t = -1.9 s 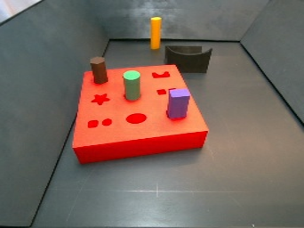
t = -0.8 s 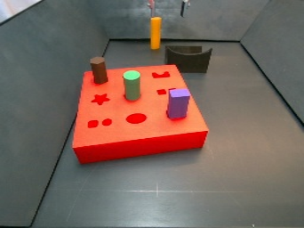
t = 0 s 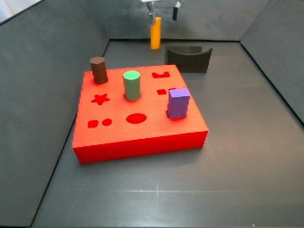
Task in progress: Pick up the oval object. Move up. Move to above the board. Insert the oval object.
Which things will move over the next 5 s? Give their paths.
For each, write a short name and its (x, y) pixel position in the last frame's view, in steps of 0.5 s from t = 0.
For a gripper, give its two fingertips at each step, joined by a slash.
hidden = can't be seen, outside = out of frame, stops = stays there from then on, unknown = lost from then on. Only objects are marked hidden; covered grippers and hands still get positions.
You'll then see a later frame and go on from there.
orange oval peg: (156, 33) (156, 33) (156, 33) (156, 33) (156, 32) (157, 32) (158, 29) (161, 17) (165, 4) (169, 0) hidden
gripper: (175, 21)/(155, 25) (170, 24)/(151, 27) (167, 27)/(147, 30) (167, 28)/(147, 31) (162, 29)/(153, 31) (163, 27)/(154, 28) (163, 27)/(154, 29) (165, 12)/(155, 14) outside outside outside

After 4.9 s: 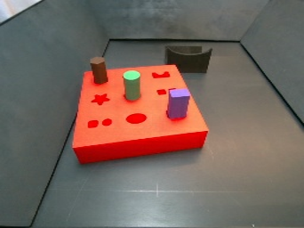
orange oval peg: hidden hidden hidden (149, 0) (146, 0) (128, 14) (126, 50) (128, 79) (130, 89) (134, 92) (130, 97)
gripper: outside outside outside outside outside outside (141, 47)/(113, 47) (141, 79)/(117, 79) (143, 86)/(121, 88) (147, 88)/(125, 90) (143, 92)/(121, 94)

